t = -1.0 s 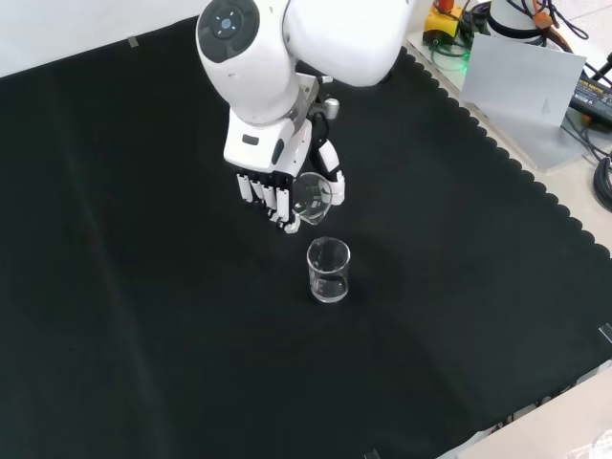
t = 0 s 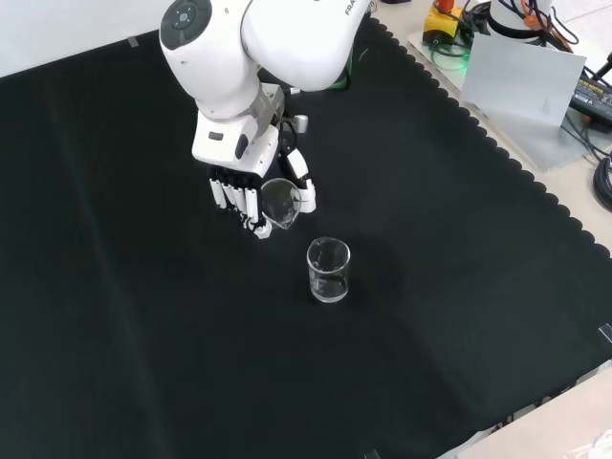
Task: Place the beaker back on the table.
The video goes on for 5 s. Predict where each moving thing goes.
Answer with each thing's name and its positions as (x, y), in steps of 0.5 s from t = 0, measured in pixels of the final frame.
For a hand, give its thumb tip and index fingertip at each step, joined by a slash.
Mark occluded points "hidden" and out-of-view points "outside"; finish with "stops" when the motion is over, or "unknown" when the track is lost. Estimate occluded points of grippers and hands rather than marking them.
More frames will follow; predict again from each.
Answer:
clear glass beaker: (280, 204) (276, 212) (275, 224) (269, 232) (264, 243) (258, 249) (255, 251) stops
white five-fingered robot hand: (307, 208)/(266, 234) (304, 215)/(265, 241) (303, 225)/(265, 251) (298, 233)/(259, 256) (292, 243)/(253, 265) (285, 250)/(247, 271) (283, 252)/(244, 272) (284, 252)/(245, 271) (285, 247)/(240, 269) (286, 241)/(234, 266) (293, 221)/(235, 243)

